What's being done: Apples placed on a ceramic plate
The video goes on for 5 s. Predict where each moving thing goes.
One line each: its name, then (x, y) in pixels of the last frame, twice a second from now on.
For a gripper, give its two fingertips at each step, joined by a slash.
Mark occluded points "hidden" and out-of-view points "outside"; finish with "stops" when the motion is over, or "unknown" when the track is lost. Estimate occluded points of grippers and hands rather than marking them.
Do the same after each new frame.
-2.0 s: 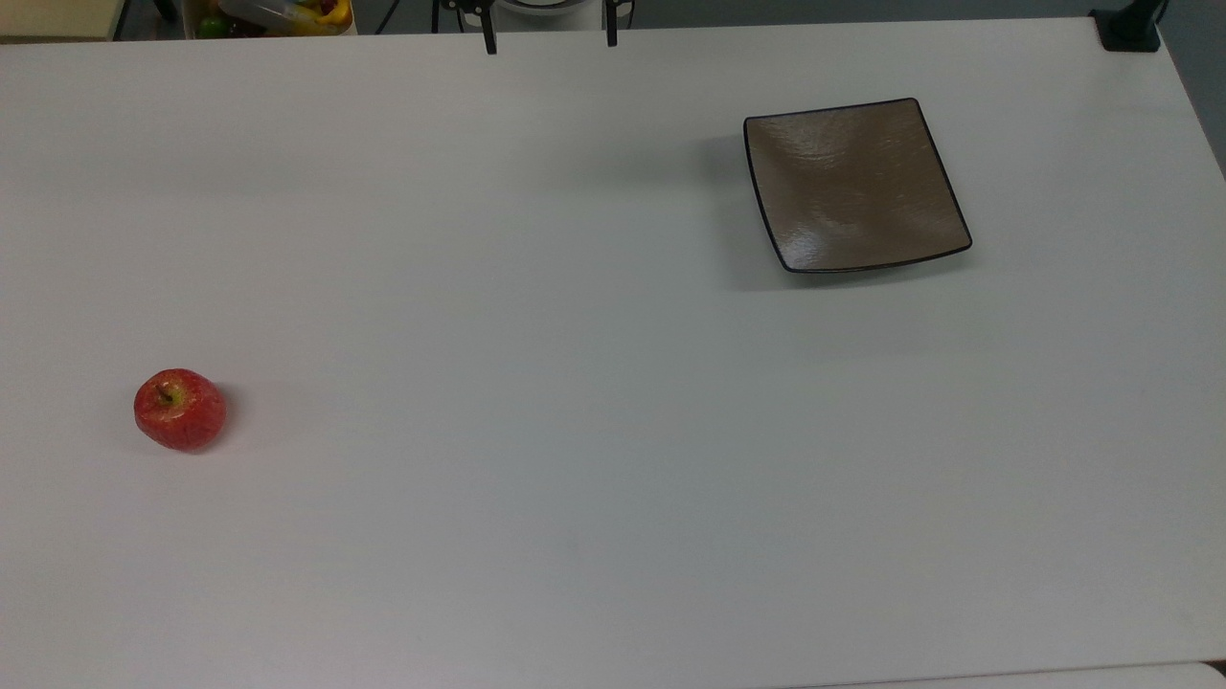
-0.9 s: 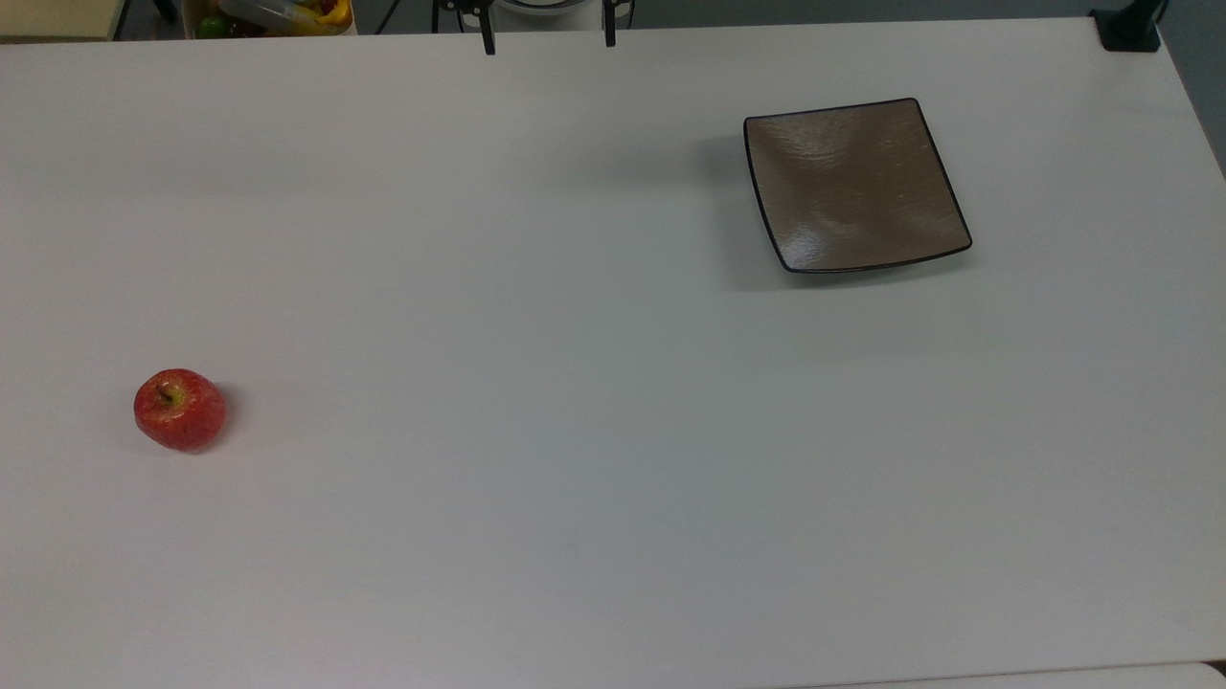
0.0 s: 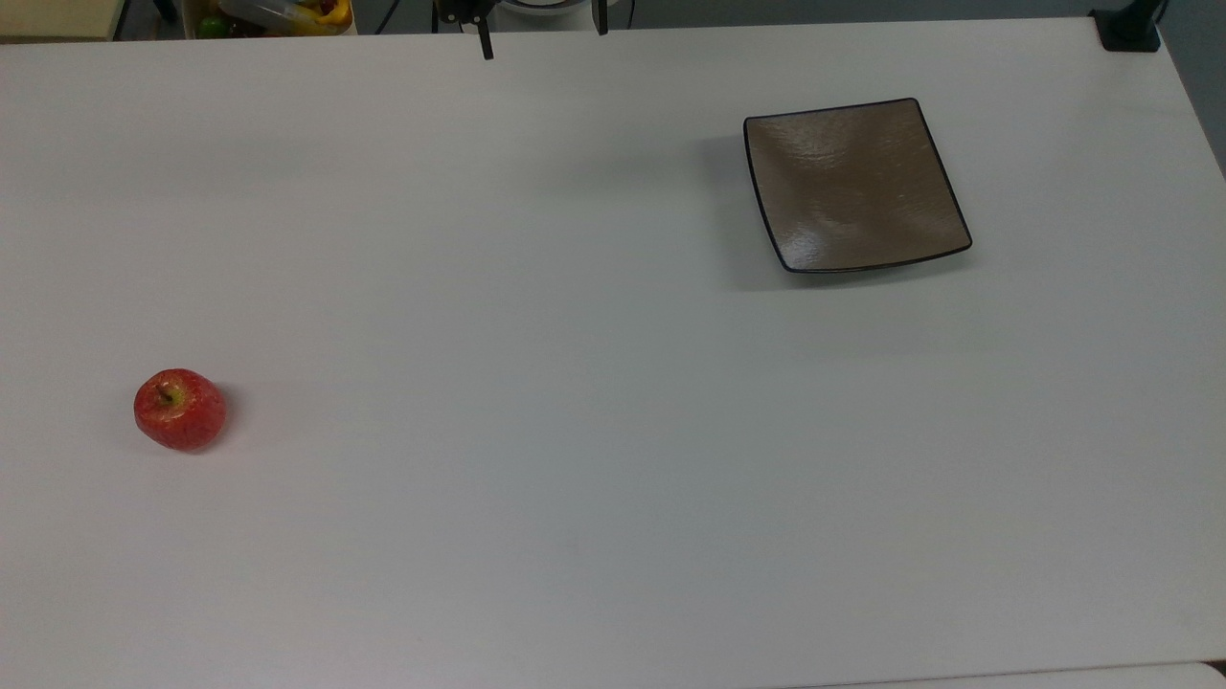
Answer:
red apple: (180, 410) (180, 410) (180, 410) (180, 410) (180, 410) (180, 410) (183, 414) (183, 415) (160, 406) (169, 305) (317, 154)
gripper: (490, 52)/(593, 31) (473, 68)/(576, 48) (316, 125)/(426, 117) (200, 227)/(309, 228) (124, 305)/(227, 316) (135, 363)/(231, 374) (141, 398)/(234, 409) (150, 413)/(226, 422) (122, 410)/(196, 419) (112, 308)/(197, 316) (272, 145)/(356, 137)

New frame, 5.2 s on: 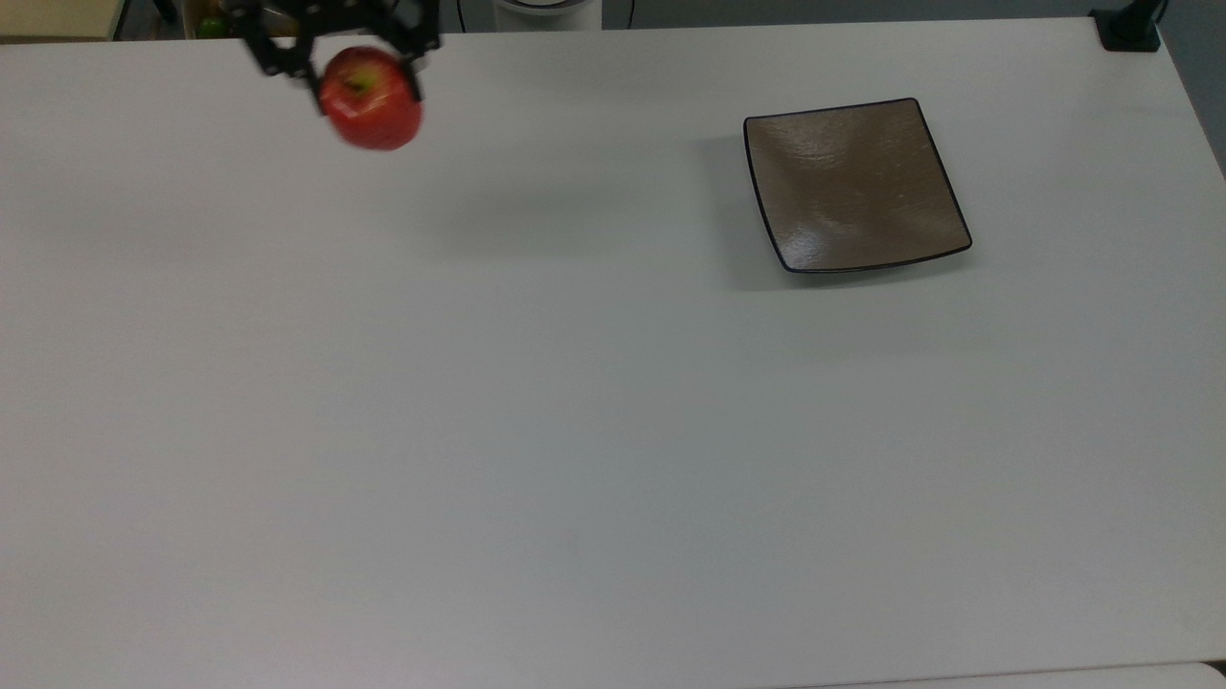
red apple: (372, 98) (605, 55) (800, 27) (844, 95) (856, 144) (863, 186) stops
gripper: (338, 107)/(420, 93) (568, 67)/(641, 41) (777, 43)/(836, 12) (824, 106)/(881, 87) (824, 158)/(879, 154) (838, 187)/(895, 187) (835, 192)/(897, 193) (841, 180)/(923, 188) (851, 118)/(946, 138) (765, 59)/(865, 95) (636, 29)/(736, 60)

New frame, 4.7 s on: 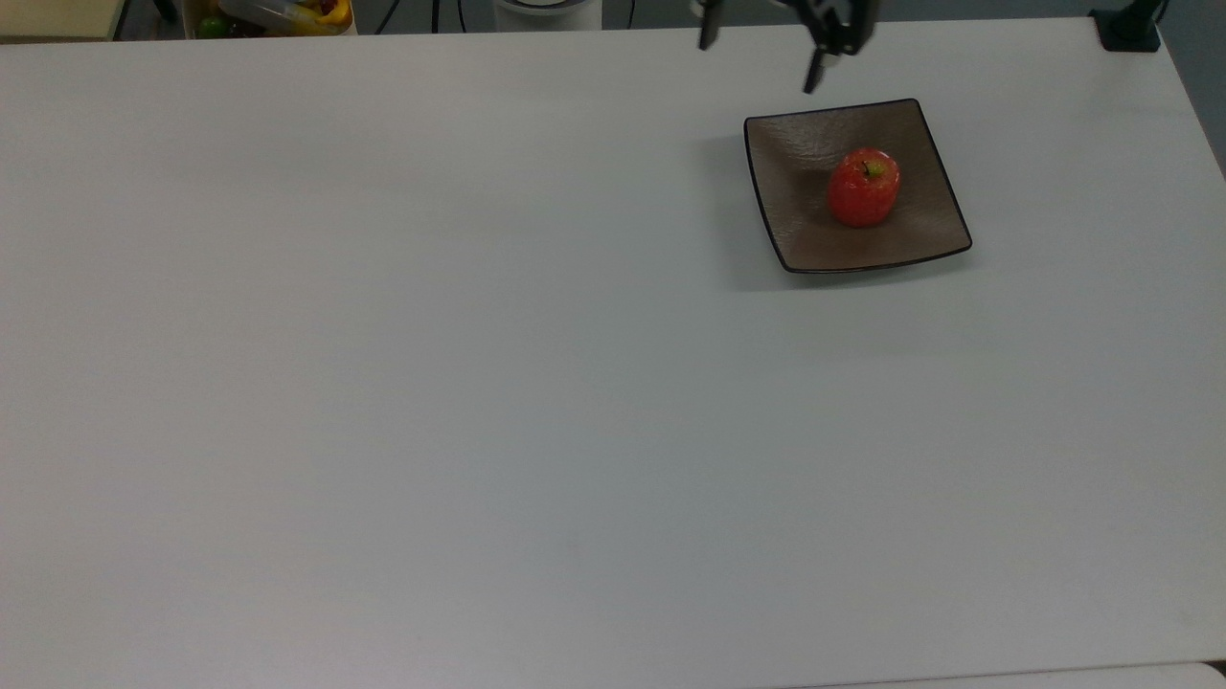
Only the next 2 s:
gripper: (712, 48)/(808, 87) (595, 21)/(701, 32) (522, 25)/(628, 10) stops

